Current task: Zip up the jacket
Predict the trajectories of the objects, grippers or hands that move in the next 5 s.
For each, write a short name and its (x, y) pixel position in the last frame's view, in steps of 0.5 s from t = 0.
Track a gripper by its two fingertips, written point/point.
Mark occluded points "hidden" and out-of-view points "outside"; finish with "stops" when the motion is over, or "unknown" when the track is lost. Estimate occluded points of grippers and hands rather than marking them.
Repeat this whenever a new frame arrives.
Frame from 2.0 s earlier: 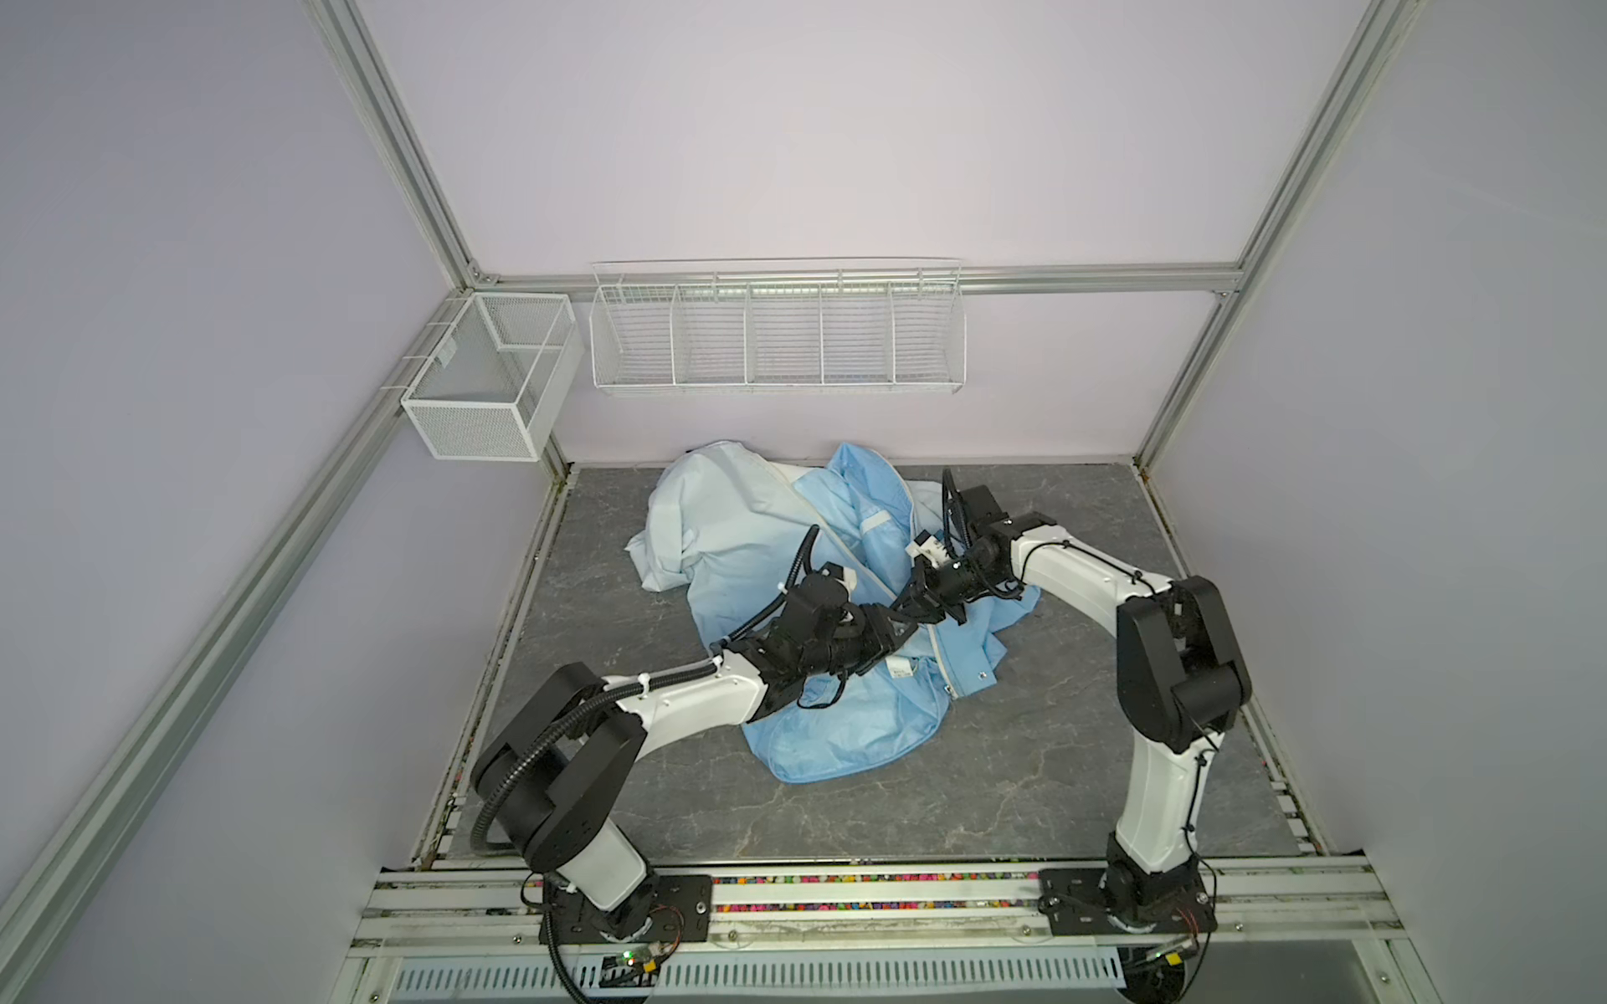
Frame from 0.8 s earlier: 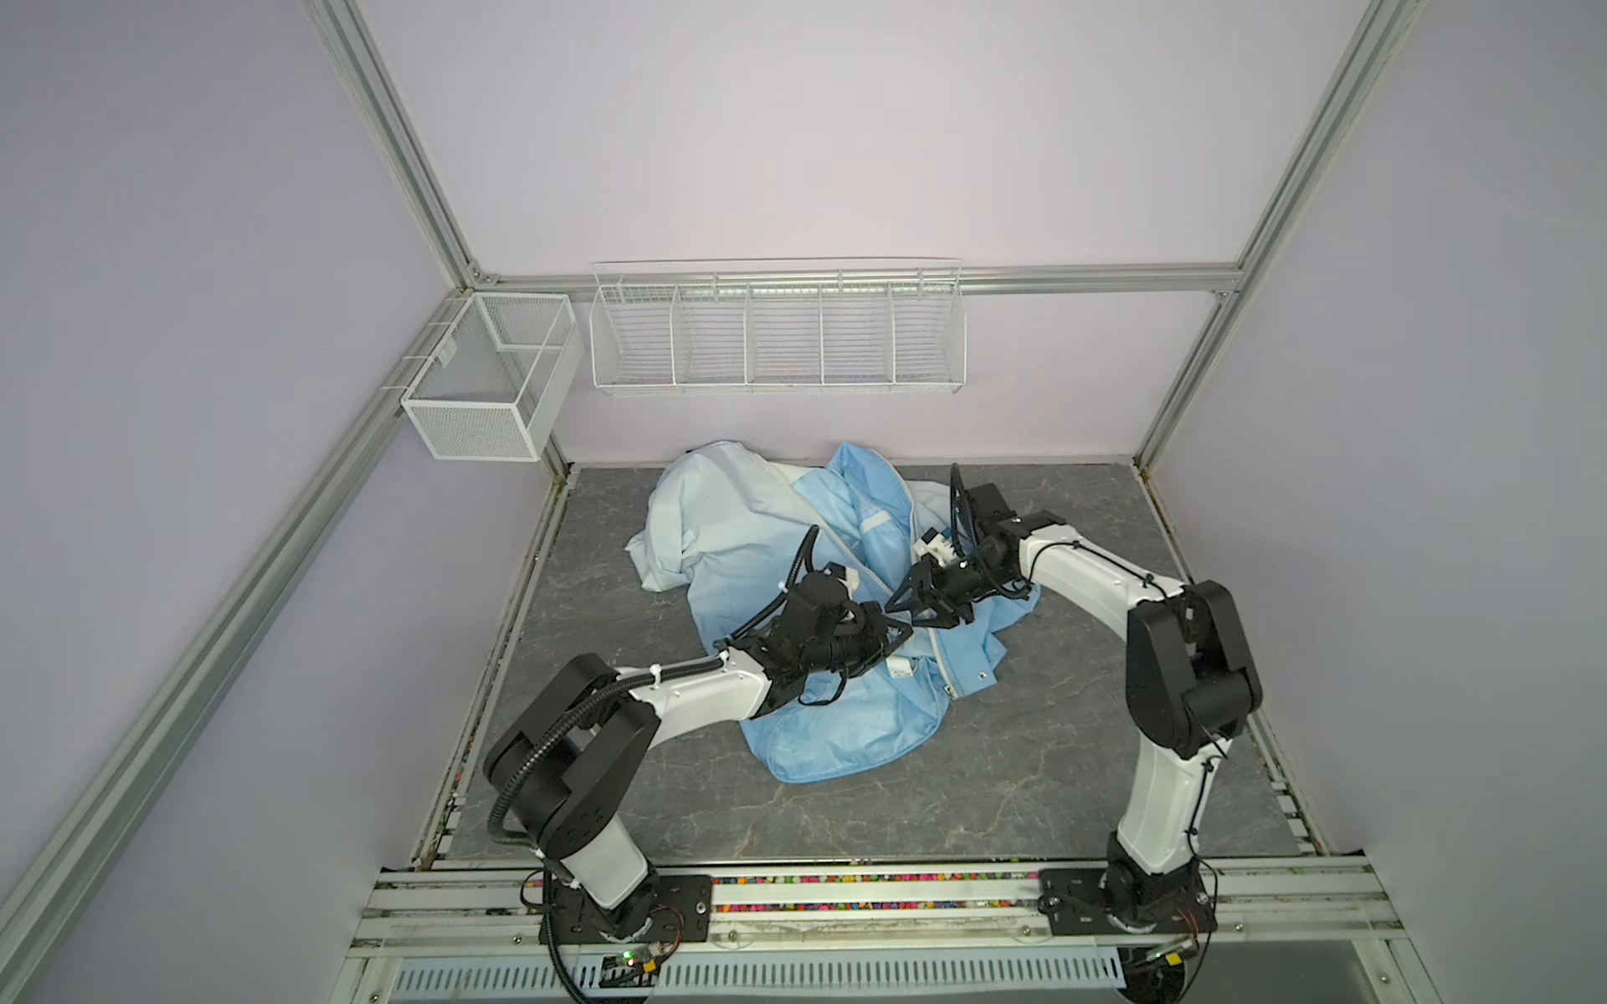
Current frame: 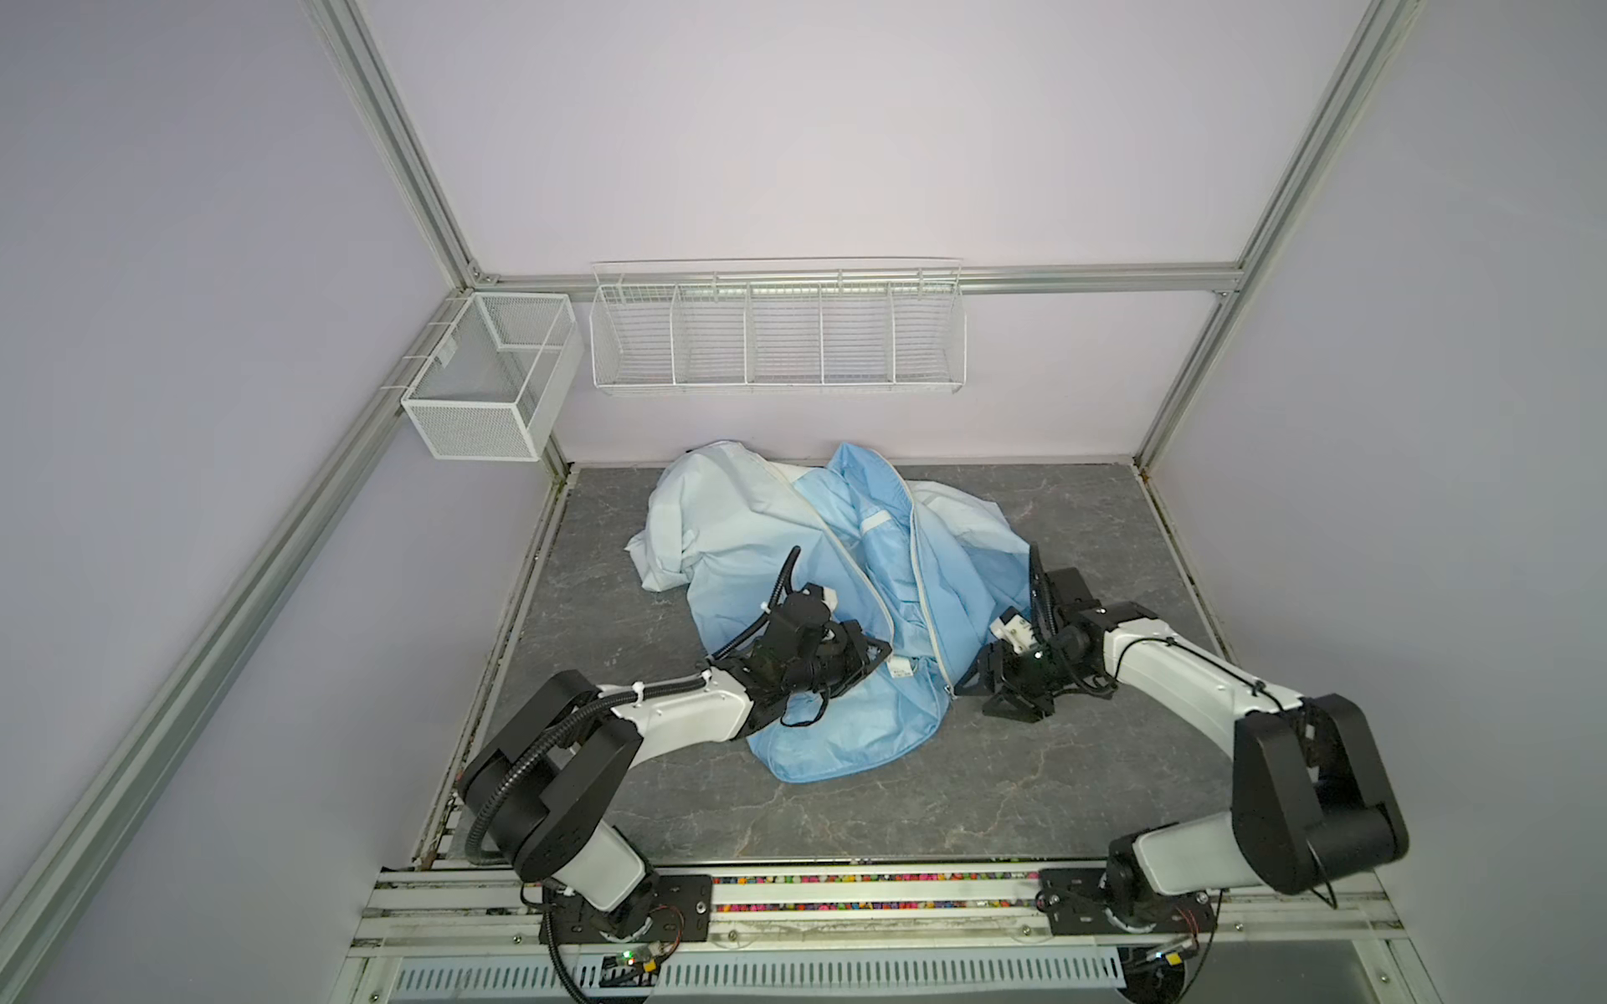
light blue jacket: (831, 600) (831, 600) (833, 595) (835, 591) (837, 579) (842, 555) (848, 544) stops
robot's left gripper: (887, 652)/(888, 651) (884, 654)/(885, 653) (885, 651)/(886, 651) (879, 620)/(880, 620) (837, 512)/(838, 511) (809, 418)/(810, 418) (836, 380)/(837, 380) (858, 390)/(858, 390) stops
robot's right gripper: (955, 693)/(983, 711) (939, 678)/(961, 692) (940, 682)/(946, 686) (929, 624)/(931, 625) (912, 475)/(913, 475) (890, 404)/(889, 404) (881, 407)/(880, 407) stops

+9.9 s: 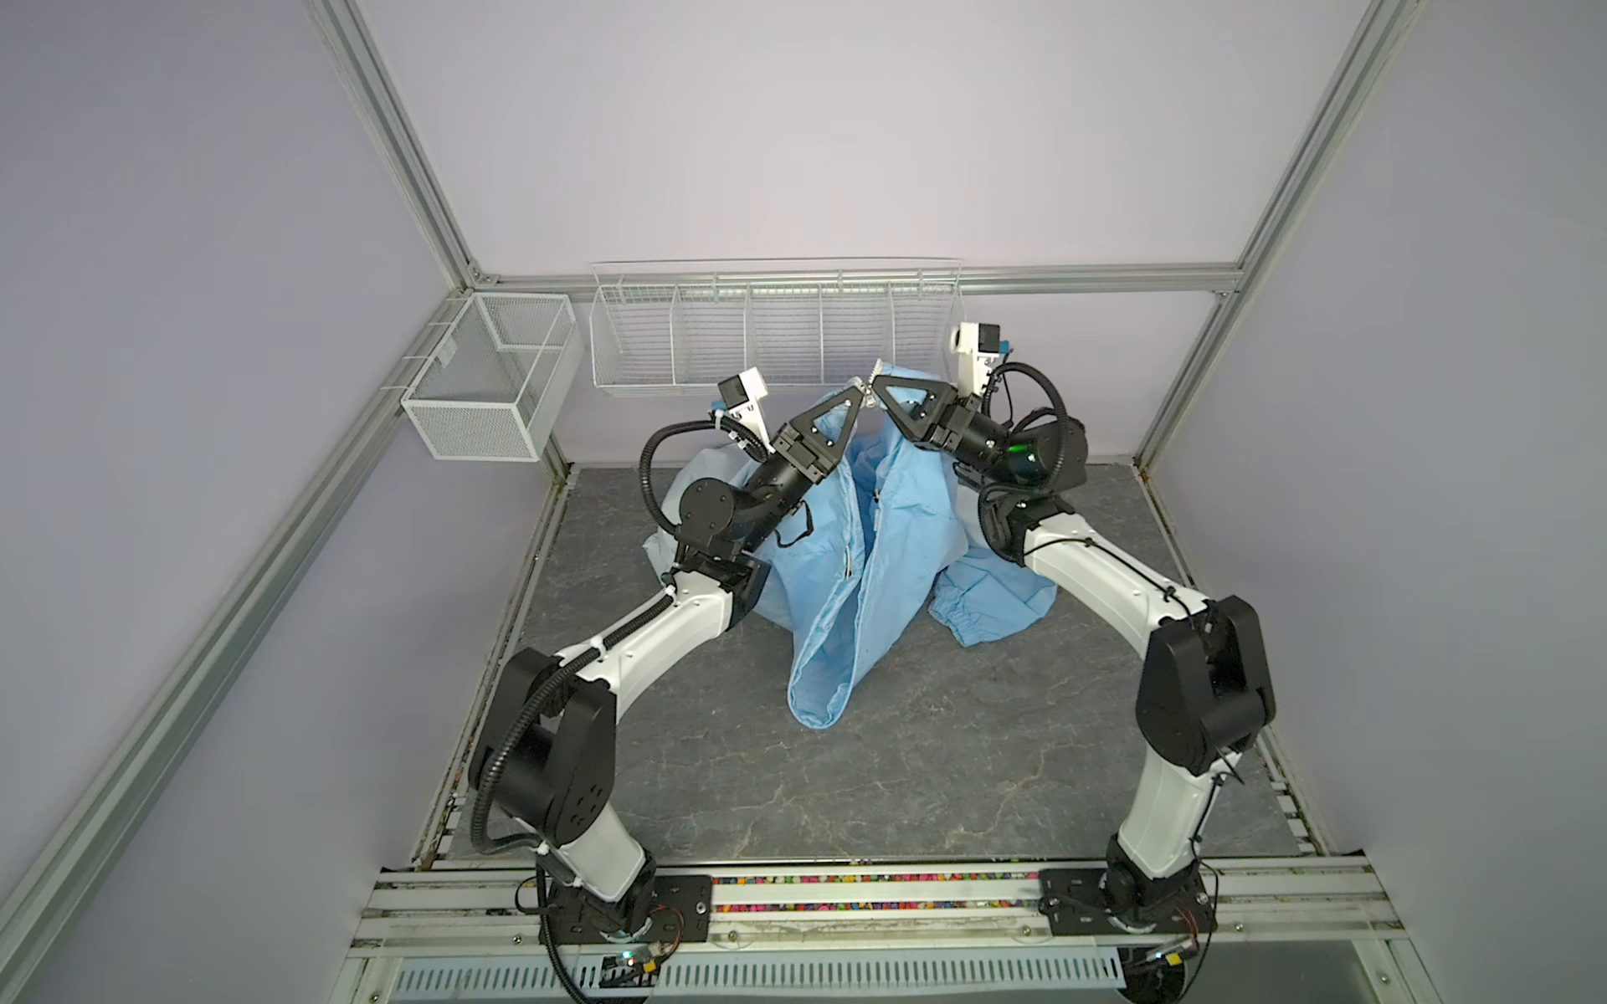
light blue jacket: (856, 540) (862, 559) (867, 575) (871, 588) stops
robot's left gripper: (862, 396)/(862, 396) (849, 414)/(849, 414) (837, 439)/(837, 438) (836, 456)/(836, 455) (838, 468)/(838, 467) stops
robot's right gripper: (876, 379)/(875, 379) (875, 394)/(872, 404) (915, 468)/(926, 484) (872, 449)/(889, 445) (842, 492)/(864, 480) (847, 488)/(863, 479) (847, 483)/(864, 474) (834, 487)/(857, 472) (842, 485)/(858, 475) stops

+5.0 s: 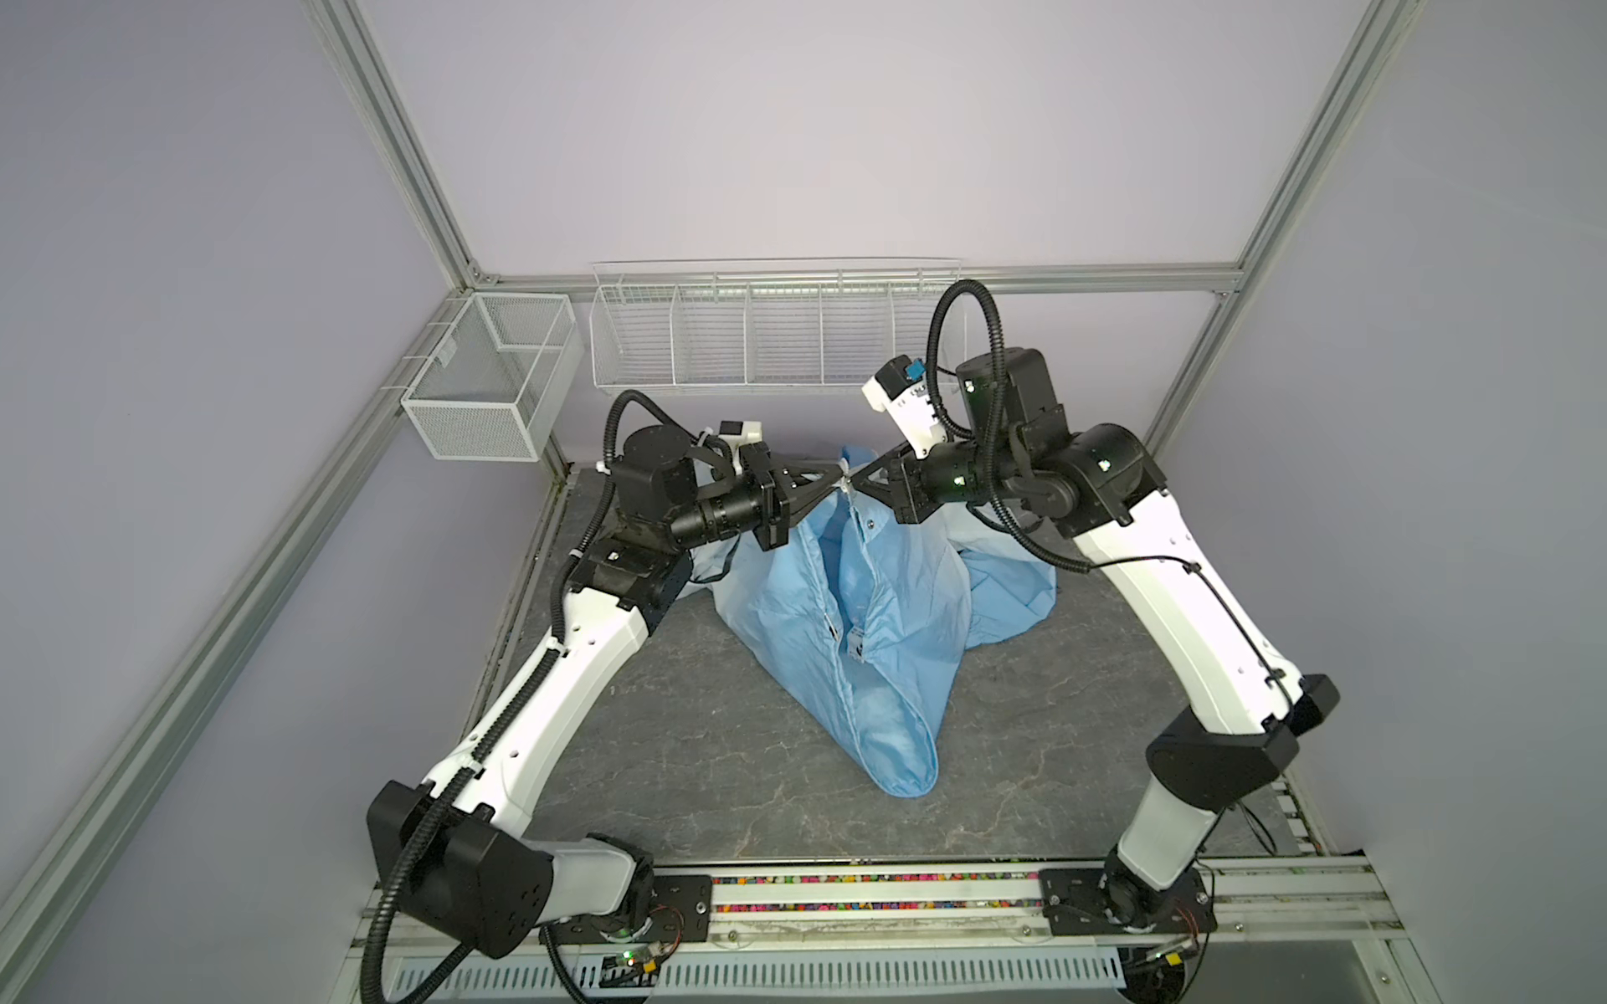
robot's left gripper: (840, 477)/(840, 475) (840, 498)/(841, 497) (838, 516)/(838, 515) (842, 519)/(842, 518) (818, 571)/(818, 569) (777, 674)/(777, 673) (754, 690)/(755, 688) (743, 719)/(745, 697) (740, 726)/(735, 691) (762, 693)/(756, 665) (760, 675)/(756, 662)
robot's right gripper: (854, 482)/(857, 479) (855, 494)/(857, 493) (851, 503)/(854, 502) (856, 515)/(858, 514) (831, 560)/(833, 559) (792, 661)/(794, 660) (770, 678)/(772, 677) (776, 676)/(778, 675) (776, 678)/(778, 678) (775, 662)/(777, 662) (771, 662)/(774, 662)

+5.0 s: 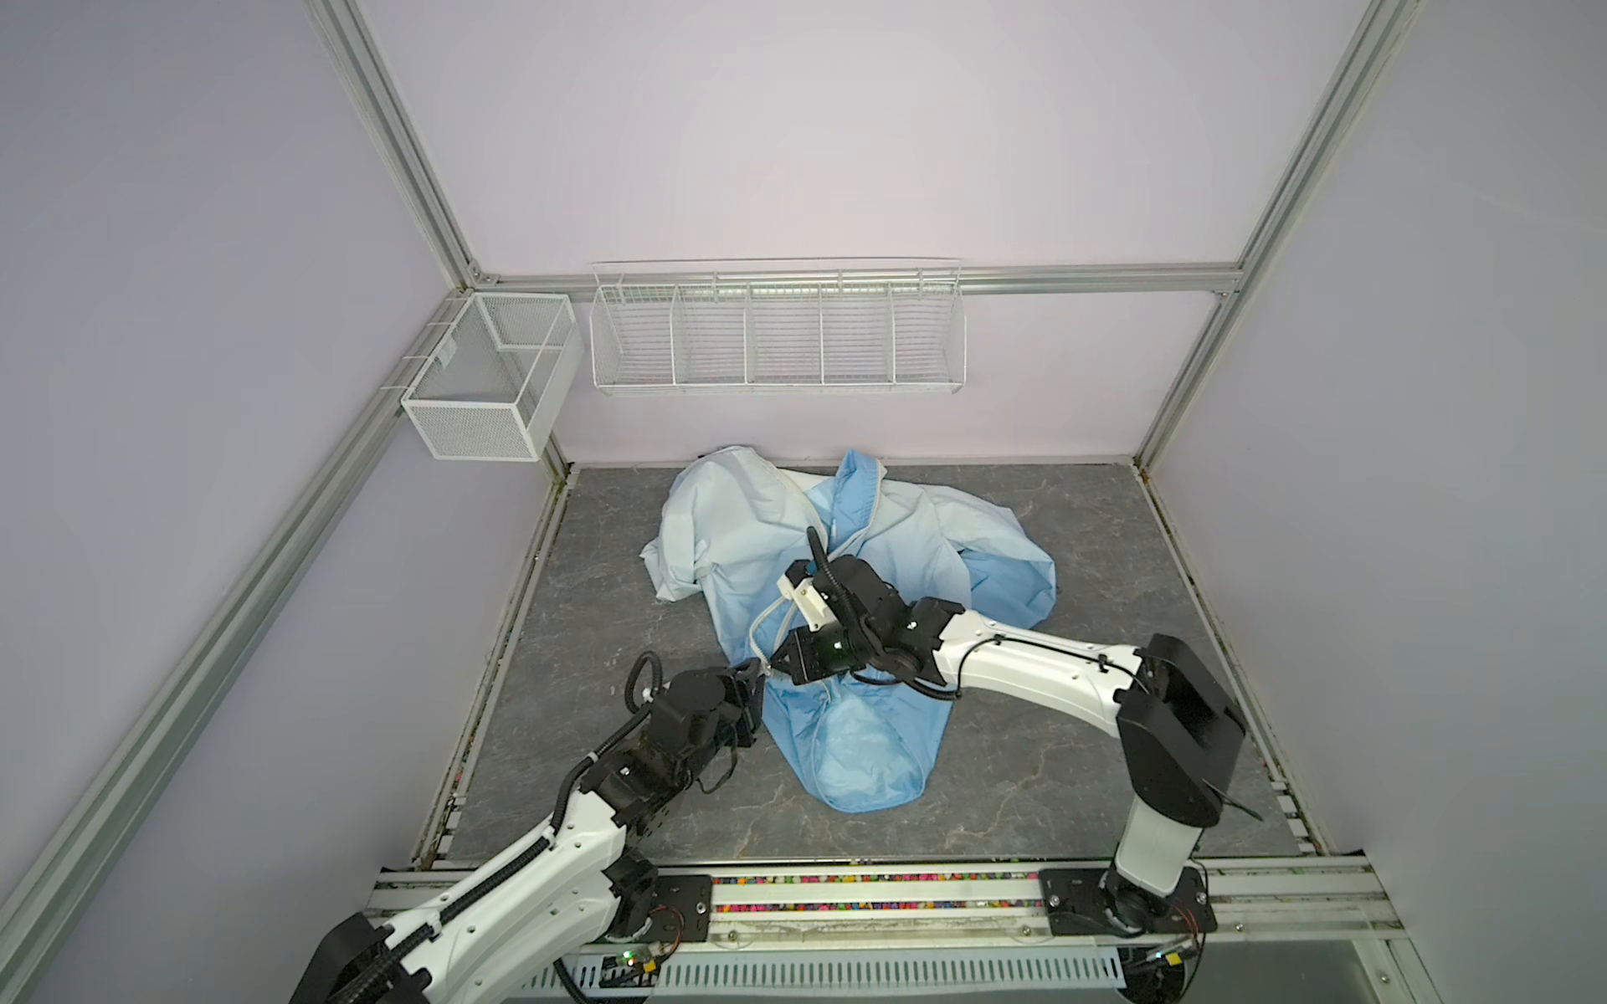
robot's left gripper: (760, 674)/(756, 662) (756, 672)/(755, 670) (751, 694)/(751, 692) (764, 694)/(764, 693) (768, 688)/(768, 686) (772, 665)/(773, 663) (782, 643)/(782, 642) (796, 610)/(796, 609) (798, 595)/(798, 593) (797, 585)/(796, 584) (800, 570)/(800, 569)
robot's right gripper: (771, 663)/(773, 662) (768, 666)/(770, 665) (762, 692)/(764, 690) (769, 683)/(771, 681) (769, 672)/(771, 671) (795, 645)/(817, 635) (833, 622)/(863, 653) (792, 600)/(811, 649) (794, 566)/(801, 610) (806, 558)/(807, 575) (809, 548)/(809, 550)

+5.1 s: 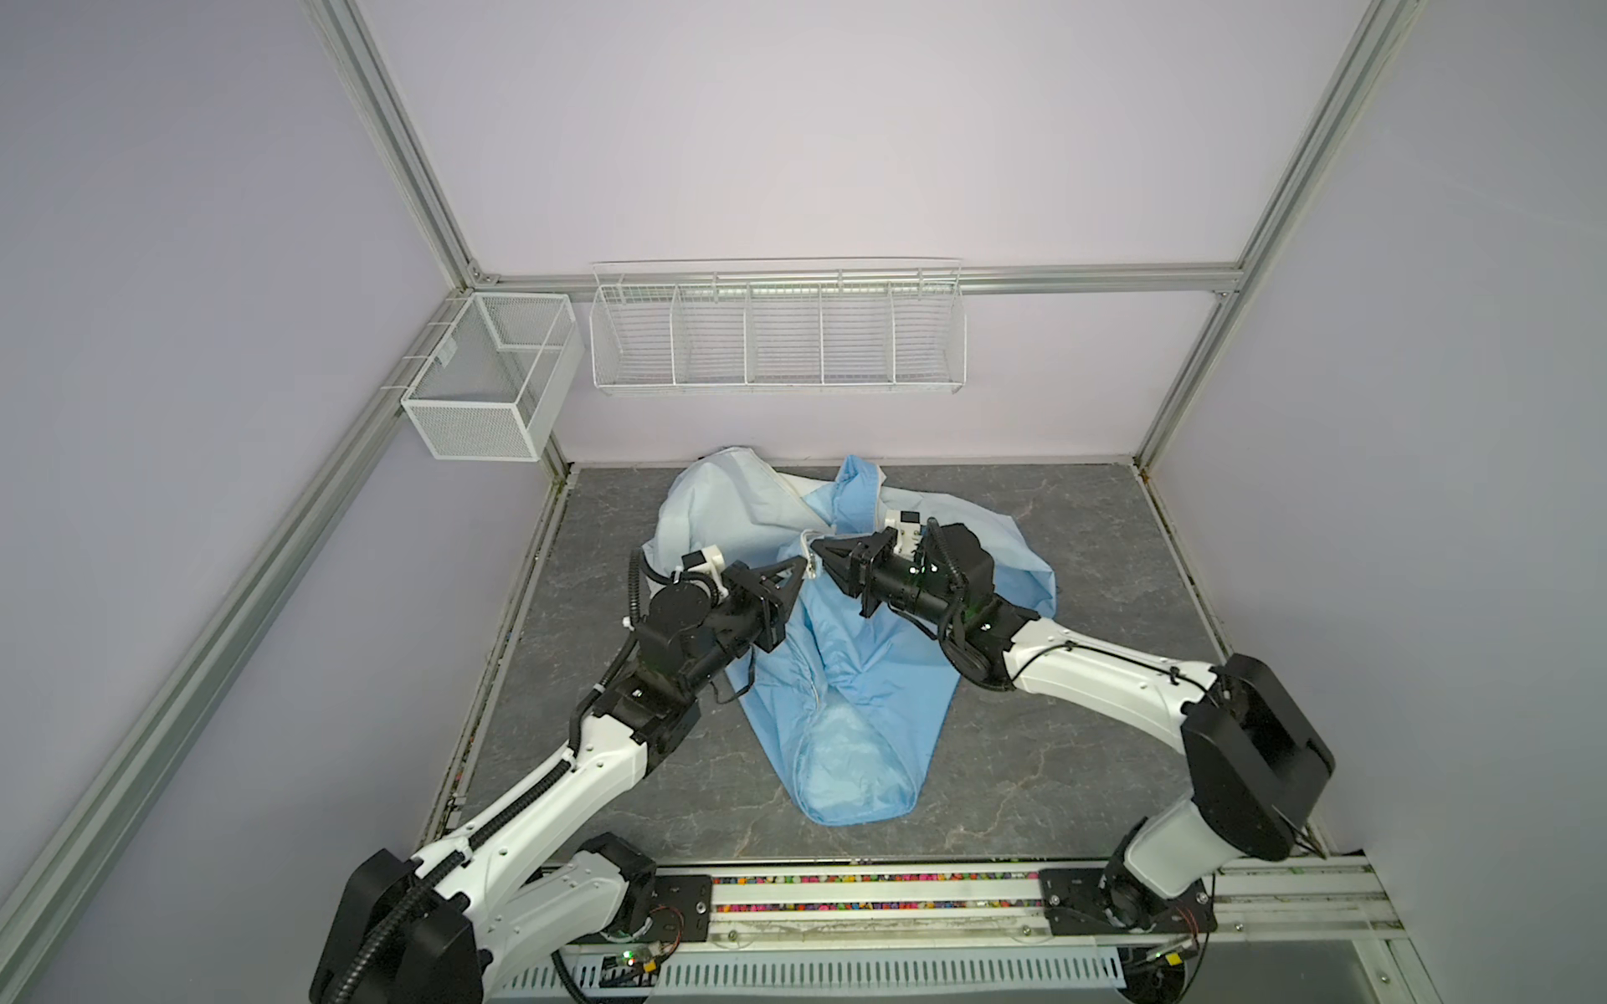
robot's left gripper: (805, 566)/(805, 565) (811, 582)/(811, 581) (815, 584)/(815, 583) (823, 602)/(824, 601) (832, 613)/(832, 612) (837, 612)/(837, 611) (844, 608)/(844, 606) stops
robot's right gripper: (812, 542)/(812, 545) (824, 541)/(824, 543) (827, 544)/(827, 546) (864, 521)/(869, 541) (861, 514)/(876, 528) (829, 572)/(841, 582) (831, 585)/(842, 598) (841, 579)/(847, 589) (842, 587)/(849, 595) (847, 597)/(854, 604) (853, 599)/(855, 601)

